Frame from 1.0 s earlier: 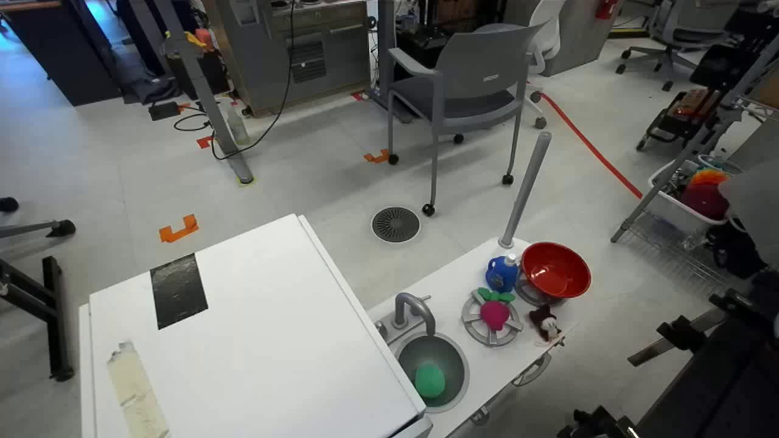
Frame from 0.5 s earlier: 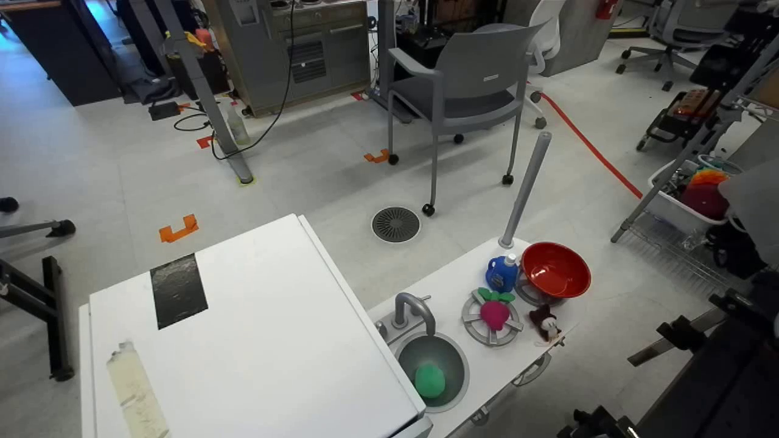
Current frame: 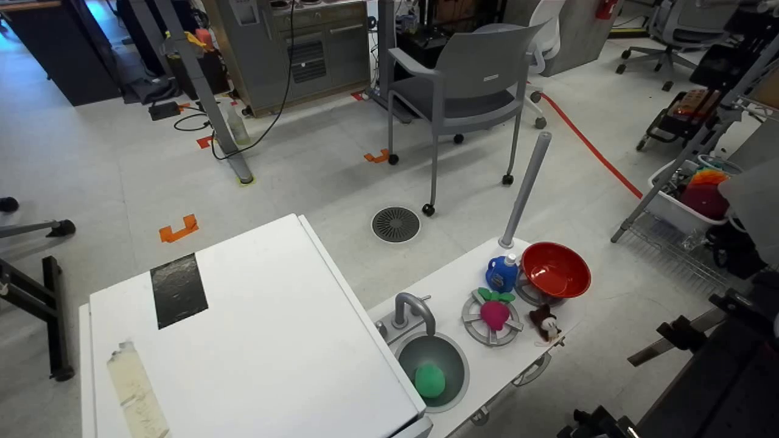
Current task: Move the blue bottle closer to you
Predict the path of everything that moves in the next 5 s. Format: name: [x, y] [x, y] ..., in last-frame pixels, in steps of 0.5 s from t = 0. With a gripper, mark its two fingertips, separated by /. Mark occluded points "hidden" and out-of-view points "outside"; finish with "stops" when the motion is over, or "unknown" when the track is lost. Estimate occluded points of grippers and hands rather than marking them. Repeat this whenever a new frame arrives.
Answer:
gripper: outside outside [679, 165]/[619, 185] [584, 232]/[535, 240] [550, 248]/[509, 254] [528, 254]/[490, 257] [518, 266]/[480, 270] [529, 268]/[491, 271] [528, 261]/[490, 265] [519, 257]/[491, 259] [510, 256]/[499, 257]

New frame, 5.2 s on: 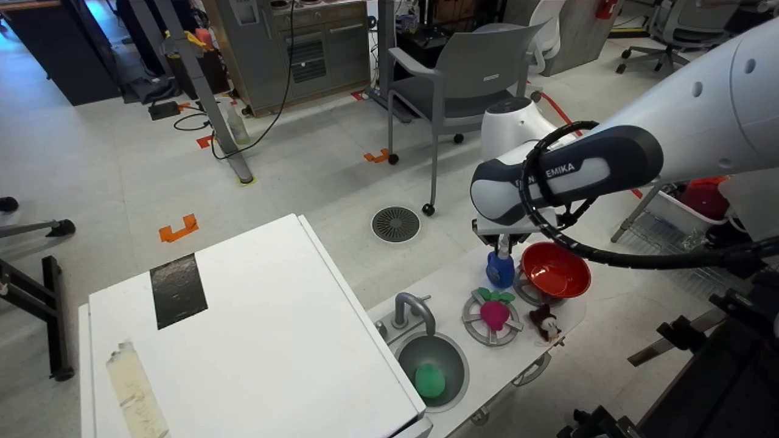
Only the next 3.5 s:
blue detergent bottle: [500, 268] [452, 255] [456, 323] [480, 358] [499, 376] [496, 361] [498, 360] [502, 362]
gripper: [509, 251]/[498, 251] [465, 231]/[453, 231] [459, 300]/[446, 302] [510, 358]/[497, 361] [507, 356]/[495, 360] [507, 343]/[495, 347] [518, 338]/[485, 349] [552, 355]/[504, 374]

